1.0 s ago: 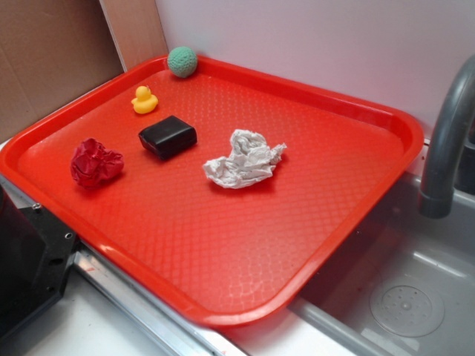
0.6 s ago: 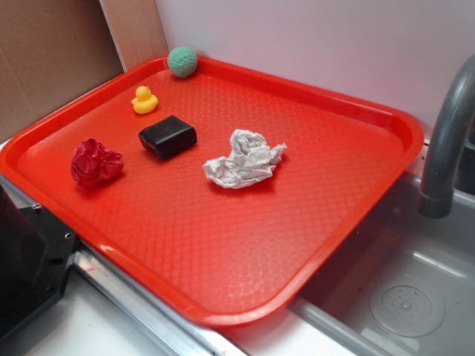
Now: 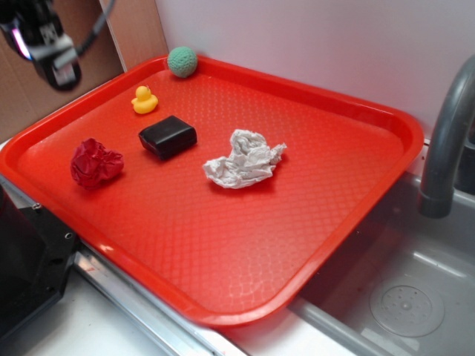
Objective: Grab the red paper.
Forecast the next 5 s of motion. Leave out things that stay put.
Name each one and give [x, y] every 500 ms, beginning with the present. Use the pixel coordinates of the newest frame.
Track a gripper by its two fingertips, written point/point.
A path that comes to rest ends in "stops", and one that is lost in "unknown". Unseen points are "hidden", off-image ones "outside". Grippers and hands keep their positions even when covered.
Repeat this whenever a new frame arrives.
crumpled red paper: [96, 163] [96, 163] [97, 164] [94, 167] [88, 172] [83, 176] [83, 176] [78, 179] [68, 184] [87, 177] [90, 174]
robot's right gripper: [43, 57]/[71, 79] [79, 122]/[100, 148] [106, 158]/[127, 183] [95, 135]/[113, 155] [103, 22]/[113, 28] [26, 71]/[44, 86] [39, 115]/[64, 136] [71, 158]/[96, 181] [68, 175]/[93, 201] [91, 171]/[108, 192] [94, 167]/[112, 188]

